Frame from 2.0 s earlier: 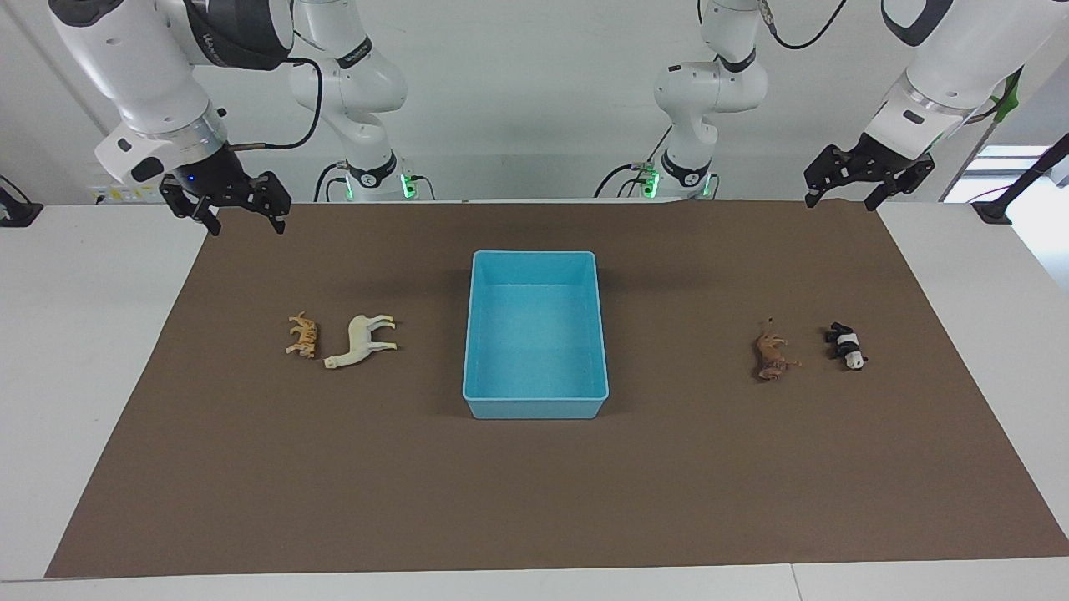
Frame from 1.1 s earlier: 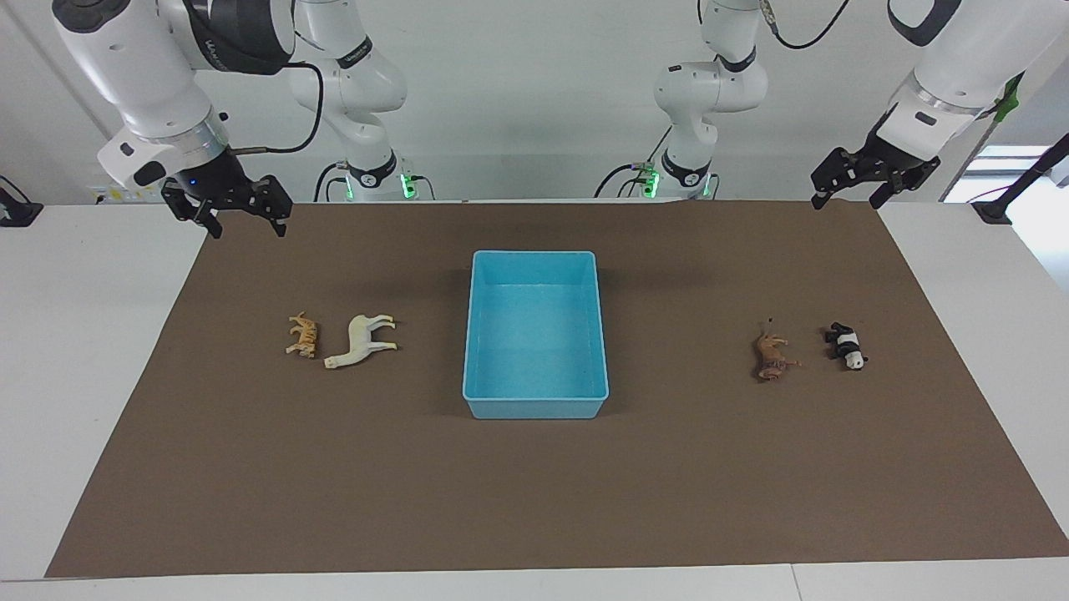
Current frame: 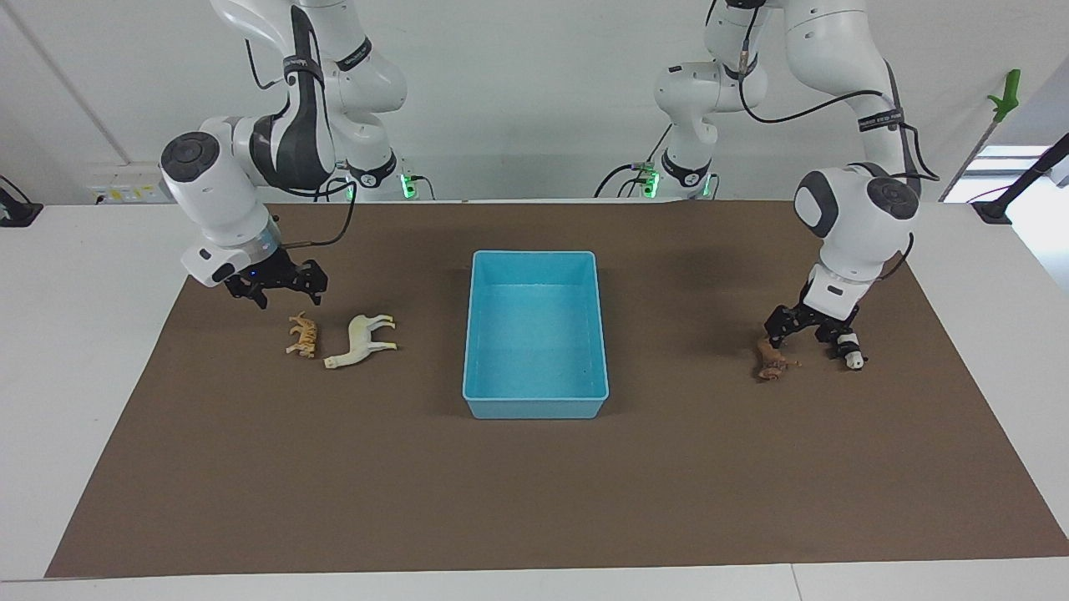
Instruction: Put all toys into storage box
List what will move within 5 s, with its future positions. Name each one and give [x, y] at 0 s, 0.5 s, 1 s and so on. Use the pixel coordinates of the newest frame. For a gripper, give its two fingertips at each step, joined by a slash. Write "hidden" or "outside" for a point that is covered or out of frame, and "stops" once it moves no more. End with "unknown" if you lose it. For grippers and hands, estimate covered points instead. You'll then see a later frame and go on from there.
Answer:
orange toy tiger: [304, 336] [304, 336] [304, 336] [304, 336] [304, 339] [298, 344] [286, 342] [333, 337] [415, 325] [505, 309] [506, 332]
brown toy lion: [772, 356] [772, 356] [772, 355] [772, 354] [695, 317] [578, 264] [557, 275] [555, 291] [551, 300] stops
robot's left gripper: [776, 346]/[818, 339] [746, 349]/[786, 343] [749, 352]/[777, 348] [752, 348]/[767, 345] [672, 311]/[687, 305] [547, 253]/[561, 247] [536, 271]/[550, 265] [538, 276]/[556, 267] [573, 268]/[610, 248] [719, 274]/[761, 263] [806, 296]/[853, 292]
robot's right gripper: [266, 305]/[315, 302] [276, 316]/[324, 313] [284, 328]/[330, 325] [288, 332]/[331, 330] [291, 337]/[323, 335] [289, 334]/[303, 334] [280, 330]/[294, 330] [324, 322]/[339, 325] [425, 306]/[438, 310] [504, 298]/[517, 302] [504, 328]/[516, 332]

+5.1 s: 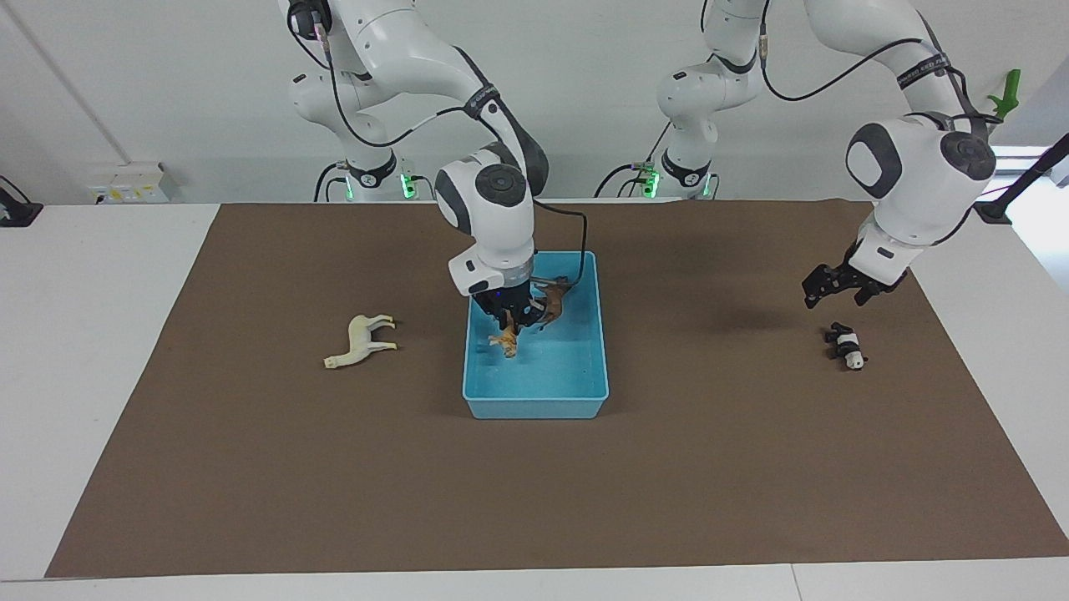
cream toy horse: [361, 341] [361, 341] [361, 341] [361, 341] [361, 341] [361, 341] [357, 342] [351, 339] [377, 323] [447, 299] [509, 317]
black and white toy panda: [847, 346] [847, 346] [847, 346] [847, 346] [829, 339] [751, 310] [594, 273] [557, 299] [546, 329] stops
robot's left gripper: [812, 306]/[858, 303] [835, 335]/[881, 333] [828, 350]/[872, 349] [824, 351]/[859, 351] [828, 351]/[849, 350] [736, 318]/[758, 311] [575, 284]/[594, 274] [555, 294]/[575, 284] [561, 282]/[599, 262] [715, 244]/[757, 226] [789, 210]/[838, 201]
robot's right gripper: [504, 328]/[516, 332] [458, 312]/[500, 328] [316, 314]/[370, 320] [328, 326]/[376, 325] [322, 324]/[368, 322] [326, 330]/[371, 328] [341, 340]/[366, 339] [345, 338]/[363, 338] [317, 317]/[336, 317] [424, 292]/[443, 295] [504, 311]/[522, 313]

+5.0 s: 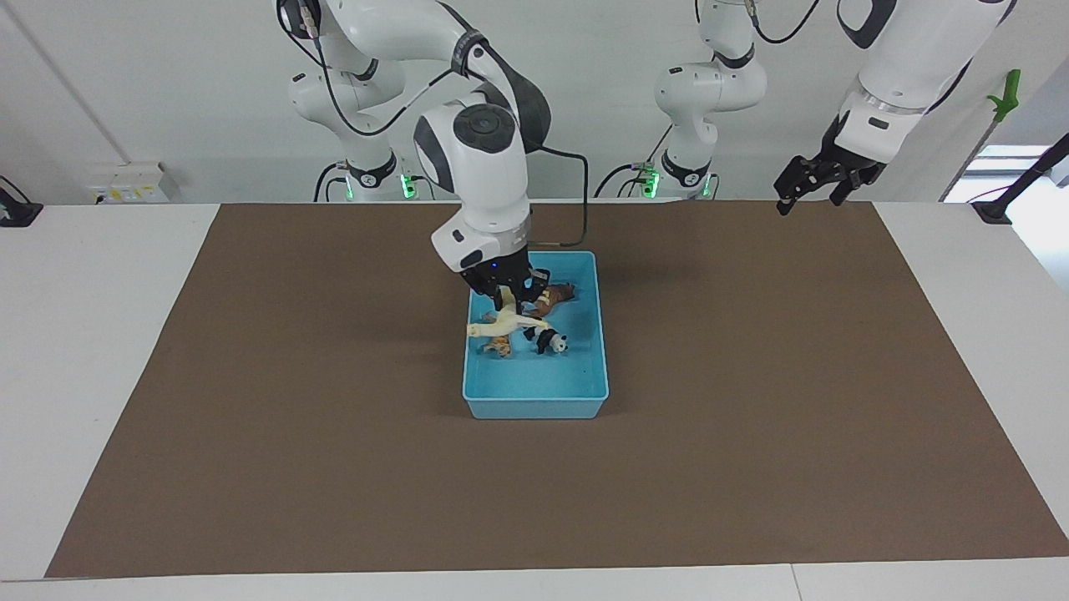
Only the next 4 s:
cream toy horse: [508, 316] [528, 345] stops
robot's right gripper: [501, 309]/[519, 312] [523, 331]/[546, 335] [461, 316]/[511, 325] [294, 285]/[354, 283] [223, 231]/[281, 235] [231, 240]/[286, 243] [227, 239]/[283, 242] [214, 244]/[271, 246] [213, 244]/[270, 246]

